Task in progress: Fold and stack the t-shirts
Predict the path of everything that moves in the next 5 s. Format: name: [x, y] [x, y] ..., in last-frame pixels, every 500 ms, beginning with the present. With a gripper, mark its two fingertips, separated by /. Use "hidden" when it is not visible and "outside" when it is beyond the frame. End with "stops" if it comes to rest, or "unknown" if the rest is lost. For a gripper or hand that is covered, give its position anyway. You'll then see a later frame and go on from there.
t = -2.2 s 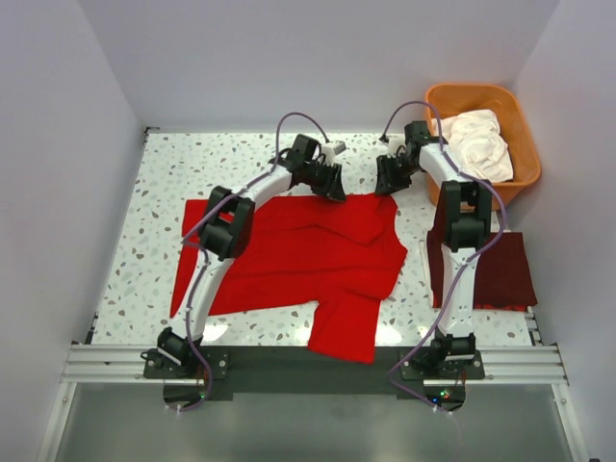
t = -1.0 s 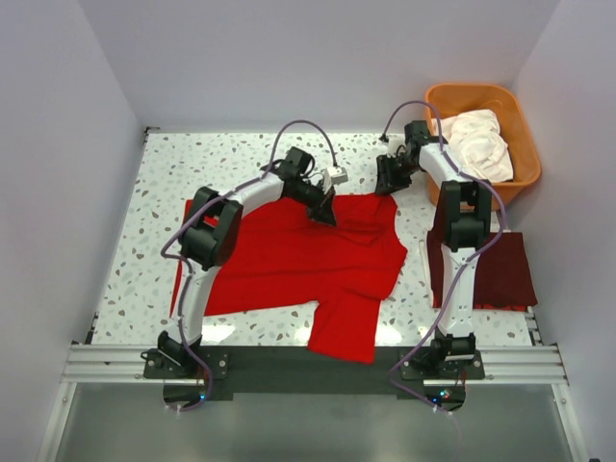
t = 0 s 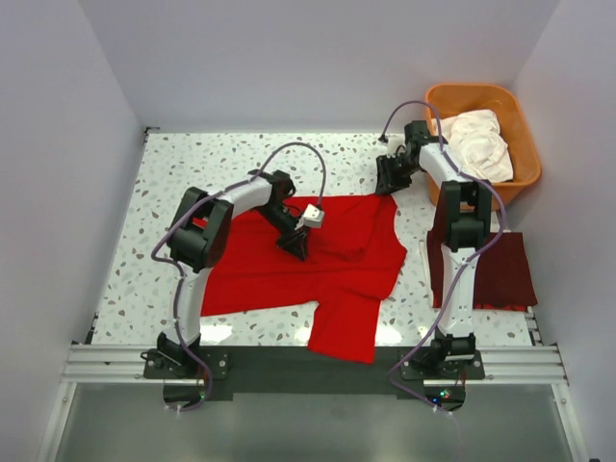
robot's left gripper: [308, 255]/[306, 259] [334, 224]/[331, 236] [359, 237]/[355, 254] [360, 242]/[360, 243] [361, 238]/[359, 250] [359, 245]/[358, 252] [359, 250]/[359, 250] [356, 254]/[356, 254] [355, 258]/[352, 263] [322, 222]/[322, 232] [237, 202]/[245, 206]
robot's right gripper: [377, 195]/[385, 194] [378, 200]/[386, 199] [380, 202]/[390, 201] [377, 204]/[386, 204] [377, 202]/[386, 202] [376, 201]/[386, 201] [376, 200]/[385, 200] [376, 199]/[386, 199] [384, 199]/[386, 199] [383, 198]/[390, 198] [398, 207]/[408, 204]

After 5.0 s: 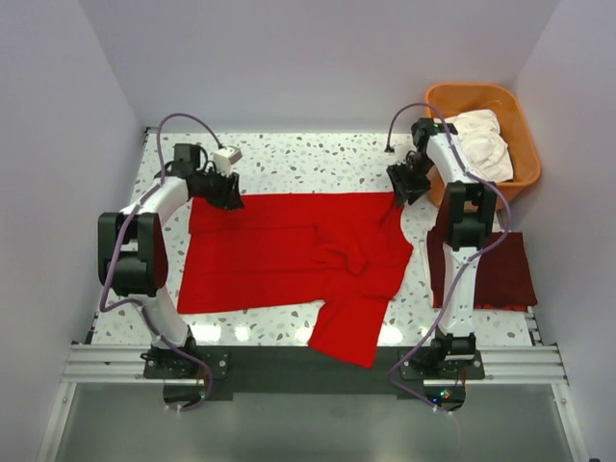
bright red t-shirt: [302, 260] [301, 260] [293, 241] [292, 235] stops
robot's left gripper: [237, 202]/[245, 206] [217, 211]/[222, 212] [209, 184]/[216, 185] [277, 196]/[282, 199] [293, 227]/[298, 229] [300, 234]/[306, 235] [301, 232]/[308, 233] [303, 230]/[307, 231] [305, 231]/[305, 231] [304, 229]/[304, 229] [302, 234]/[302, 234]
robot's right gripper: [398, 207]/[408, 204] [371, 209]/[376, 206] [362, 191]/[368, 187] [358, 197]/[366, 193] [349, 237]/[357, 238] [345, 243]/[353, 244] [342, 244]/[351, 245] [344, 246]/[347, 247] [345, 244]/[345, 244] [350, 250]/[352, 251] [356, 250]/[359, 250]

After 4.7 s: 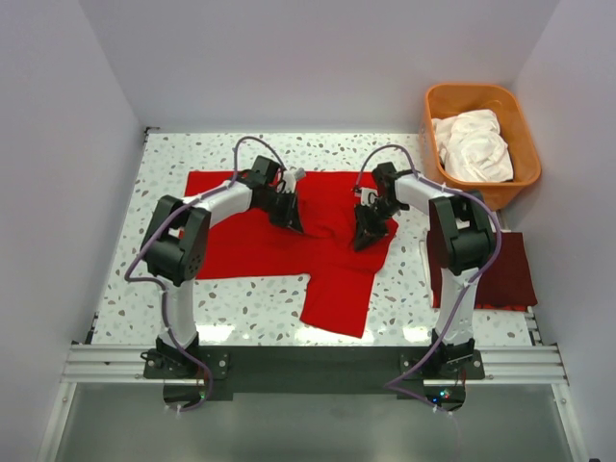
bright red t-shirt: [292, 235] [292, 235] [292, 235] [292, 235] [291, 230] [290, 223] [289, 217] stops
robot's left gripper: [302, 231]/[302, 231] [300, 235]/[300, 235] [296, 241]/[296, 241] [283, 232]/[291, 233] [219, 235]/[229, 237] [212, 214]/[221, 217] [188, 223]/[197, 235] [182, 238]/[188, 254] [181, 243]/[183, 253] [180, 250]/[178, 260] [179, 258]/[179, 259]
robot's right gripper: [354, 249]/[357, 250] [357, 250]/[360, 250] [359, 250]/[362, 250] [365, 236]/[368, 234] [373, 220]/[377, 218] [367, 195]/[378, 188] [358, 242]/[367, 225] [352, 291]/[355, 274] [355, 283]/[355, 283] [355, 275]/[355, 275] [356, 277]/[356, 277]

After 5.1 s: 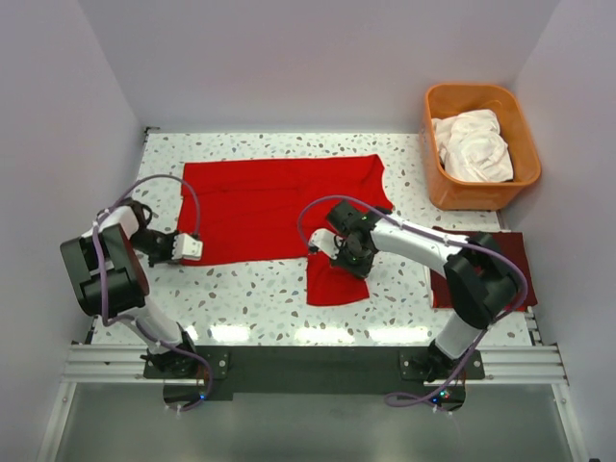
bright red t-shirt: [288, 217] [287, 223] [286, 216] [284, 210] [284, 207] stops
robot's left gripper: [179, 262]/[179, 262] [179, 272]/[179, 272] [176, 233]/[176, 233] [177, 221]/[177, 221] [178, 212]/[178, 212] [182, 205]/[182, 205] [185, 202]/[185, 202] [184, 206]/[184, 206] [176, 197]/[181, 207] [175, 226]/[185, 230] [177, 233]/[185, 234]
robot's right gripper: [358, 277]/[358, 277] [367, 279]/[367, 279] [361, 228]/[361, 228] [359, 200]/[359, 200] [359, 189]/[359, 189] [362, 183]/[362, 183] [364, 180]/[364, 180] [361, 179]/[361, 179] [364, 185]/[367, 167] [379, 204]/[390, 194] [378, 222]/[384, 218]

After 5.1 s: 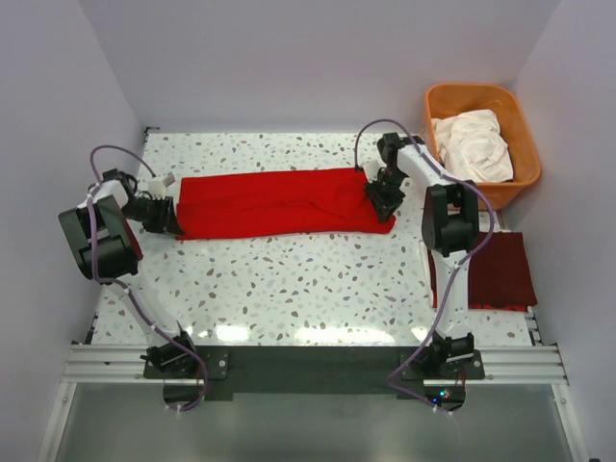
bright red t-shirt: [285, 203] [288, 204] [289, 203] [289, 204] [286, 218] [283, 235] stops
robot's left gripper: [179, 233]/[184, 234] [185, 246]/[185, 246] [189, 198]/[199, 205] [260, 194]/[263, 202] [247, 235]/[248, 241] [273, 206]/[273, 218] [328, 222]/[325, 230] [338, 232]/[334, 240] [338, 235]/[337, 238] [332, 233]/[332, 233] [322, 226]/[322, 226]
robot's right gripper: [381, 222]/[384, 220] [389, 209]/[389, 209] [380, 193]/[389, 187] [374, 194]/[378, 191] [377, 221]/[380, 219] [368, 200]/[375, 197] [359, 202]/[367, 200] [357, 202]/[364, 201] [357, 203]/[362, 202] [360, 205]/[360, 205] [361, 208]/[361, 208]

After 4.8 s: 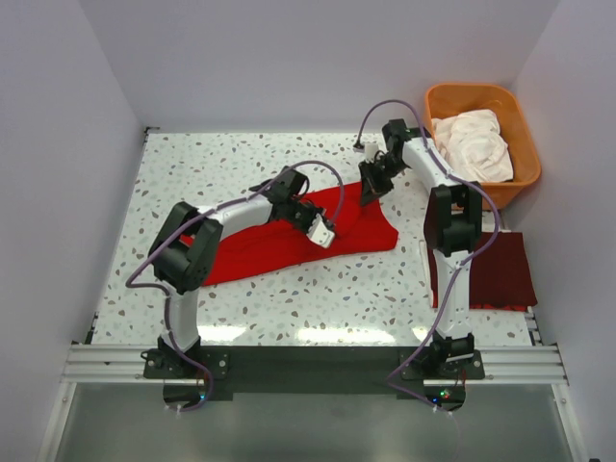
bright red t-shirt: [283, 235] [283, 235] [283, 236] [280, 225] [281, 222] [293, 230] [297, 239] [305, 226] [314, 212] [317, 206] [317, 211]
robot's left gripper: [328, 226]/[328, 226] [318, 227]/[318, 227] [301, 216]/[297, 226] [251, 236]/[250, 245] [245, 251]/[245, 257] [284, 282]/[283, 285] [300, 229]/[300, 236] [272, 227]/[274, 232] [272, 226]/[275, 232] [278, 240]/[279, 245] [284, 266]/[284, 270]
robot's right gripper: [361, 205]/[361, 205] [360, 214]/[360, 214] [353, 216]/[356, 215] [344, 215]/[345, 213] [324, 161]/[334, 151] [332, 136]/[350, 119] [348, 193]/[357, 187] [345, 204]/[351, 200] [346, 167]/[356, 156] [342, 176]/[352, 165] [350, 258]/[354, 254]

